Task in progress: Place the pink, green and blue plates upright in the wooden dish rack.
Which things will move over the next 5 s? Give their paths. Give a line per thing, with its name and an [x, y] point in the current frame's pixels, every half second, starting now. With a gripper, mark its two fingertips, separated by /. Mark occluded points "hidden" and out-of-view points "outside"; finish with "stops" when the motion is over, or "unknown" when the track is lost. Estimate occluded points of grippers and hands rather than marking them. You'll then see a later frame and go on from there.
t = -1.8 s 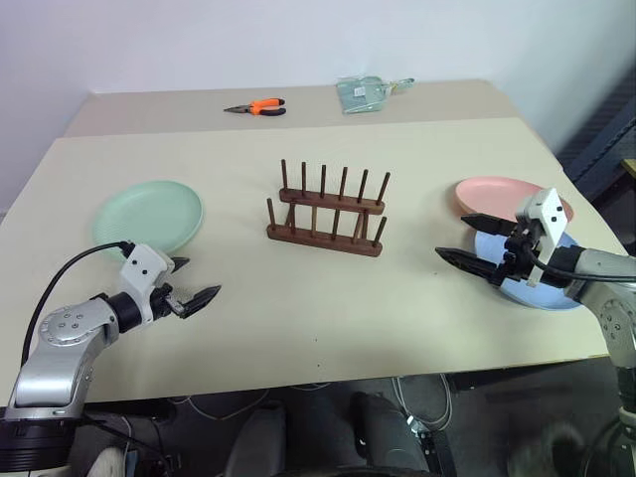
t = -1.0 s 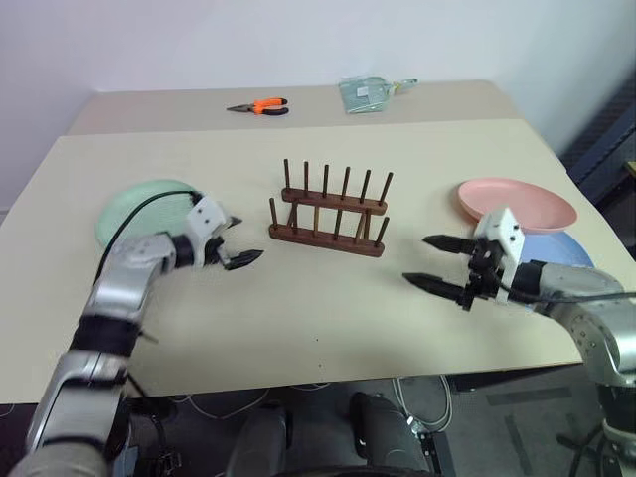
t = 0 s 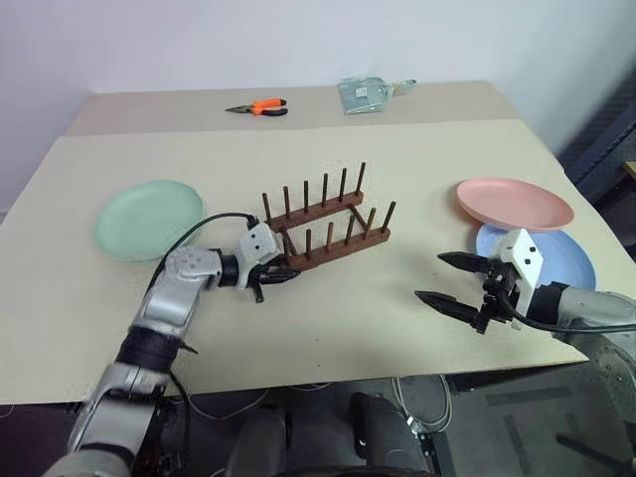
wooden dish rack: [328, 223] [339, 225] [358, 236] [367, 242] [363, 241] [361, 228] [356, 217] stops
pink plate: [515, 204] [515, 204] [515, 204] [515, 204] [515, 204] [515, 204] [515, 204] [517, 157] [520, 99] [503, 41] [450, 112]
left gripper: [289, 257]/[301, 272] [309, 263]/[319, 275] [313, 264]/[323, 280] [301, 266]/[309, 286] [301, 274]/[308, 292] [334, 271]/[341, 279] [326, 257]/[333, 264] [329, 256]/[336, 265] [336, 258]/[343, 269] [339, 255]/[346, 267] [328, 248]/[335, 259]
right gripper: [437, 255]/[414, 292] [429, 254]/[407, 291] [437, 264]/[415, 300] [443, 278]/[426, 306] [434, 282]/[426, 294] [412, 259]/[406, 264] [421, 237]/[409, 255] [452, 189]/[439, 204] [486, 132]/[474, 141] [506, 51]/[496, 53] [453, 120]/[444, 122]

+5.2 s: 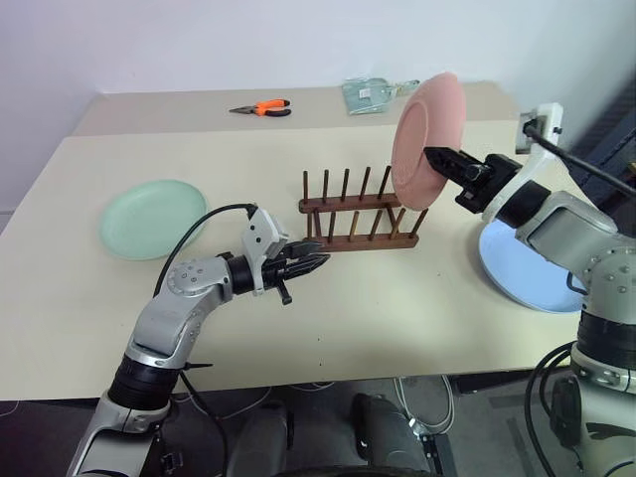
pink plate: [428, 141] [418, 180] [413, 178] stops
green plate: [149, 220] [149, 220] [149, 220] [216, 182] [299, 136] [331, 114] [349, 99] [361, 114] [364, 151] [366, 180] [366, 180]
left gripper: [324, 244]/[331, 255] [315, 241]/[337, 270] [87, 217]/[107, 211] [153, 181]/[167, 179] [240, 126]/[246, 130] [258, 143]/[268, 153] [255, 198]/[272, 214] [273, 251]/[293, 275] [294, 257]/[312, 285] [309, 264]/[325, 294] [326, 260]/[339, 291]
right gripper: [432, 148]/[423, 150] [503, 128]/[467, 146] [395, 186]/[384, 243] [359, 185]/[348, 239] [340, 161]/[330, 217] [343, 148]/[333, 188] [360, 130]/[349, 146] [371, 128]/[359, 132] [380, 134]/[363, 146] [418, 122]/[399, 149] [503, 252]/[471, 285]

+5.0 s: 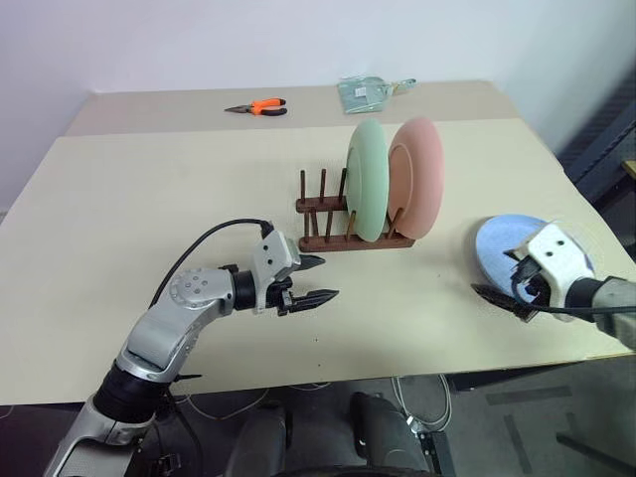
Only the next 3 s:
blue plate: [535, 263] [545, 246] [472, 12] [306, 117] [310, 161] [312, 174] [313, 182]
left gripper: [326, 260]/[339, 291] [323, 264]/[338, 294] [298, 259]/[314, 287] [289, 261]/[306, 288] [288, 258]/[306, 285] [265, 255]/[284, 278] [235, 248]/[254, 268]
right gripper: [503, 252]/[471, 285] [507, 251]/[499, 259] [474, 0]/[463, 0] [310, 76]/[300, 77] [309, 109]/[299, 111] [430, 172]/[413, 186] [507, 229]/[485, 248]

